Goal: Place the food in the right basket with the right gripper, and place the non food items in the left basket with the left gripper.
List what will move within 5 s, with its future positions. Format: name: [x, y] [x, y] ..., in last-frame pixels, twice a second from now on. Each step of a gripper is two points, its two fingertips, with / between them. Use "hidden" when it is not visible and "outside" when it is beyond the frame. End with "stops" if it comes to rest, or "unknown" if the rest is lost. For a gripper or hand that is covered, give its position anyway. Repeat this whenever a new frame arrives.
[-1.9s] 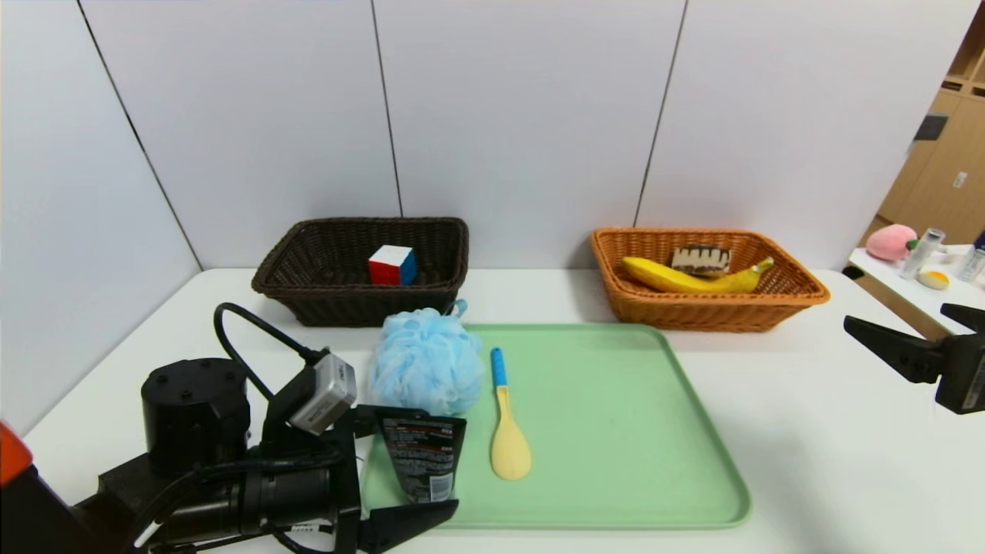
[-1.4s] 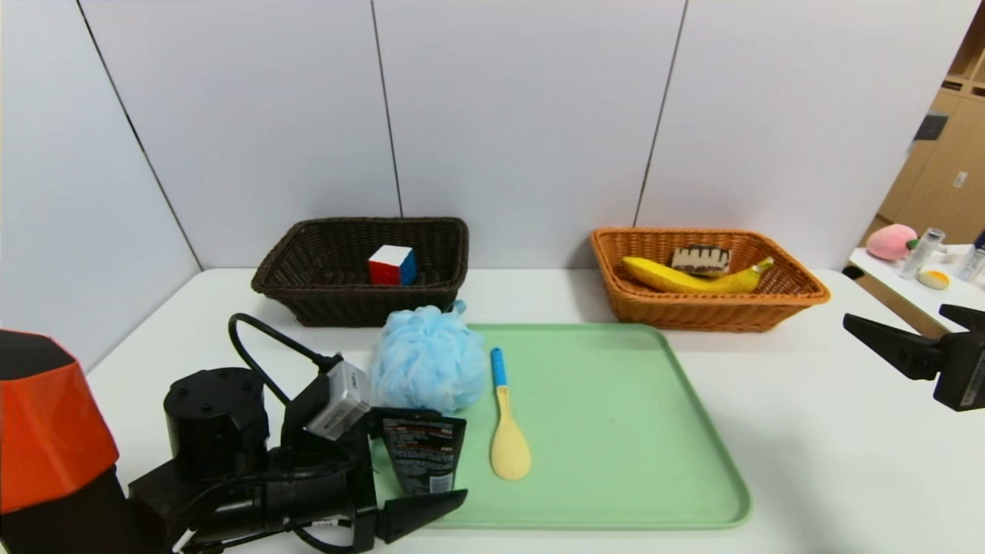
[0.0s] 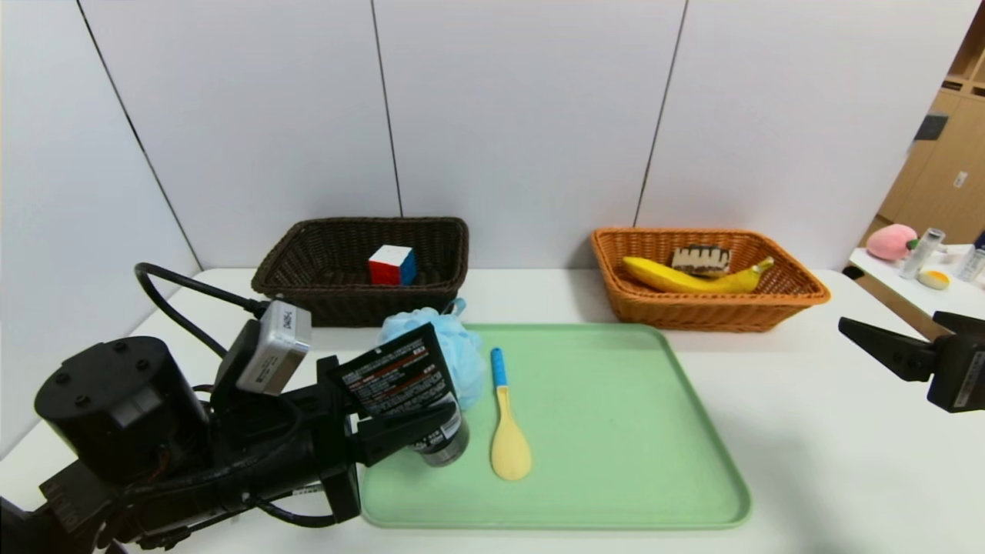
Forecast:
black cosmetic tube: [409, 391] [352, 308] [294, 224] [282, 203] [301, 222] [317, 247] [341, 257] stops
robot's left gripper: [437, 391]/[446, 412] [376, 233]/[387, 242] [291, 168]/[303, 171] [285, 228]/[300, 232] [303, 230]/[318, 233] [298, 228]/[331, 235] [288, 206]/[341, 216] [279, 279]/[346, 288] [311, 328]/[389, 328] [358, 333]/[434, 332] [377, 353]/[449, 354]
robot's right gripper: [850, 328]/[939, 322] [851, 332]/[939, 326] [854, 335]/[943, 330] [856, 343]/[945, 337] [858, 347]/[946, 343] [857, 345]/[945, 342] [857, 345]/[945, 341] [858, 351]/[946, 347] [866, 362]/[956, 358] [875, 361]/[966, 357] [875, 359]/[966, 355]

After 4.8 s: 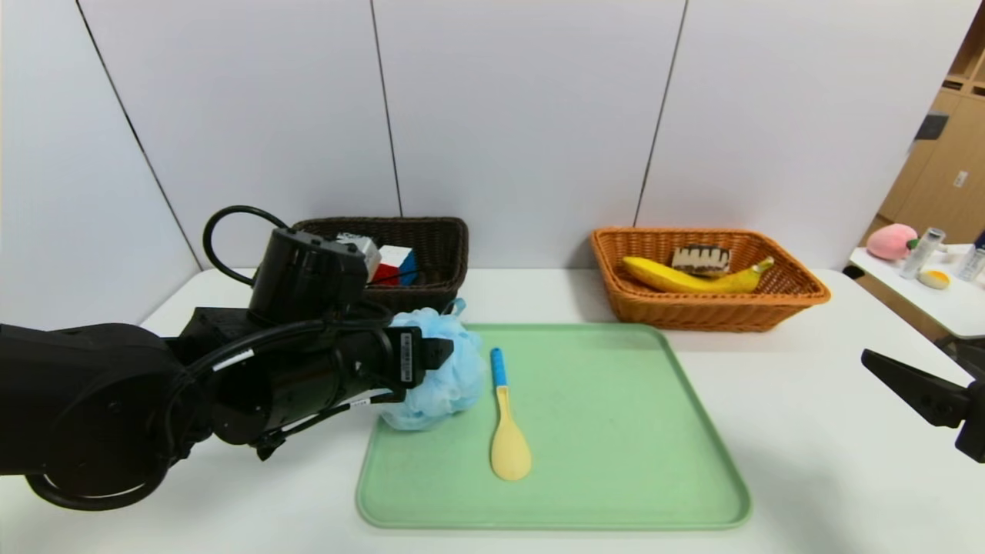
light blue bath pouf: [425, 368] [426, 366] [426, 366] [426, 366] [419, 355] [410, 309] [399, 252] [397, 222] [409, 247] stops
robot's left gripper: [371, 344]/[445, 344] [385, 357]/[448, 359] [383, 352]/[449, 357] [389, 347]/[441, 354] [410, 346]/[413, 346] [410, 297]/[413, 297] [384, 203]/[387, 203] [389, 206]/[392, 206] [383, 213]/[417, 216] [373, 192]/[431, 196] [353, 278]/[431, 291]
robot's right gripper: [874, 362]/[965, 358] [876, 358]/[967, 354] [875, 360]/[966, 356] [875, 368]/[966, 364] [876, 370]/[967, 365] [874, 375]/[965, 371] [876, 375]/[967, 371] [880, 375]/[970, 373] [880, 376]/[970, 375] [879, 382]/[969, 380] [885, 392]/[975, 389]

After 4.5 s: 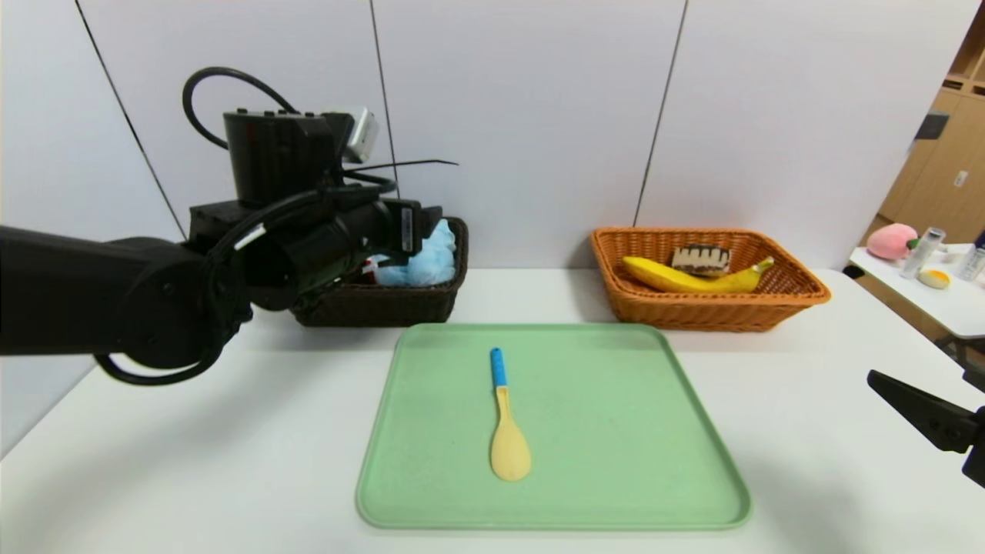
robot's left gripper: [374, 199]/[433, 204] [355, 283]/[434, 298] [397, 340]/[477, 358] [440, 359]/[519, 381] [442, 382]/[517, 408] [449, 372]/[526, 404] [469, 383]/[553, 399] [470, 390]/[547, 402] [459, 377]/[530, 385] [458, 379]/[528, 387] [476, 382]/[508, 386]
robot's right gripper: [879, 382]/[969, 381] [885, 393]/[976, 390] [889, 395]/[981, 392] [888, 398]/[979, 394] [885, 401]/[977, 397] [895, 421]/outside [893, 436]/[983, 423] [894, 438]/[983, 424] [890, 445]/[979, 431] [886, 447]/[973, 432] [884, 446]/[971, 432]

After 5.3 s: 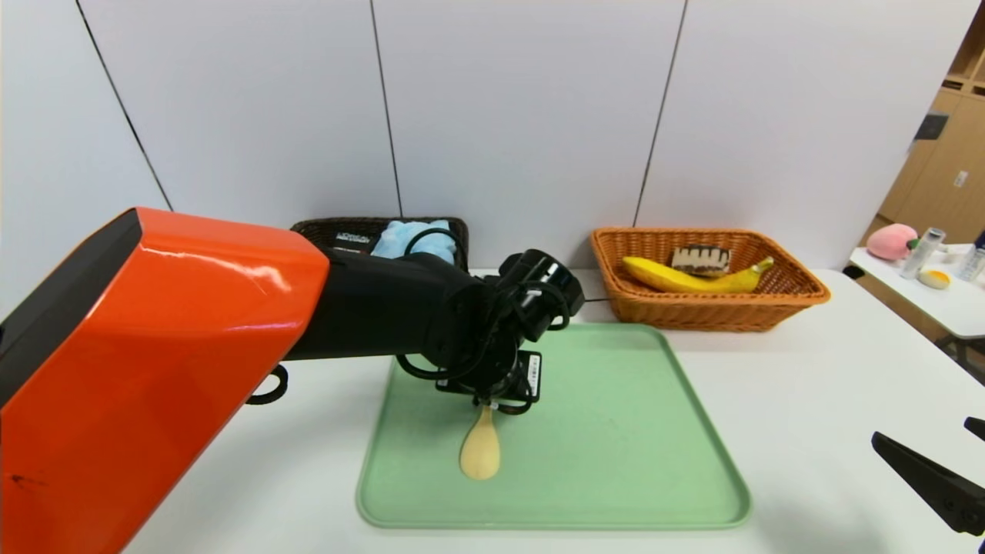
wooden spoon with blue handle: [486, 420] [483, 397] [389, 281] [288, 157] [283, 177] [284, 206] [301, 221] [312, 234] [316, 251] [319, 257] [321, 257]
robot's left gripper: [491, 379]/[497, 379] [492, 359]/[497, 360] [437, 242]/[443, 242] [290, 115]/[296, 116] [275, 154]/[280, 155] [281, 179]/[286, 179] [302, 195]/[307, 195] [313, 200]/[317, 200] [316, 197]/[320, 197] [298, 193]/[335, 193] [267, 182]/[325, 183]
robot's right gripper: [884, 446]/[971, 431] [883, 449]/[970, 435] [885, 451]/[973, 436] [894, 458]/[982, 442] [902, 448]/outside [904, 450]/outside [903, 452]/outside [902, 451]/outside [902, 450]/outside [902, 450]/outside [926, 413]/outside

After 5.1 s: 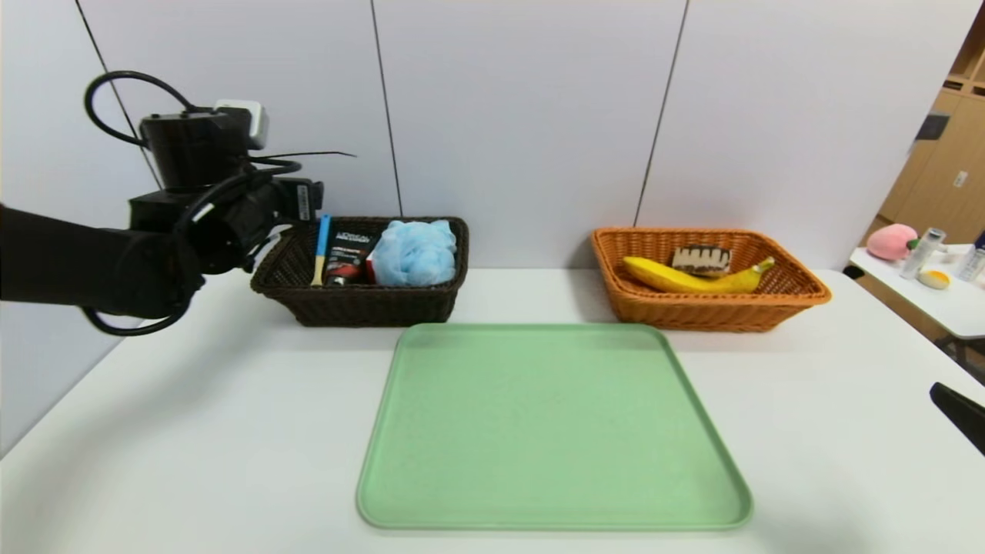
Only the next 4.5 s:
robot's left gripper: [259, 184]/[320, 185] [99, 214]/[204, 222] outside/[52, 366] outside outside outside outside outside outside outside
robot's right gripper: [936, 403]/outside outside outside outside outside outside outside outside/[943, 404] outside outside

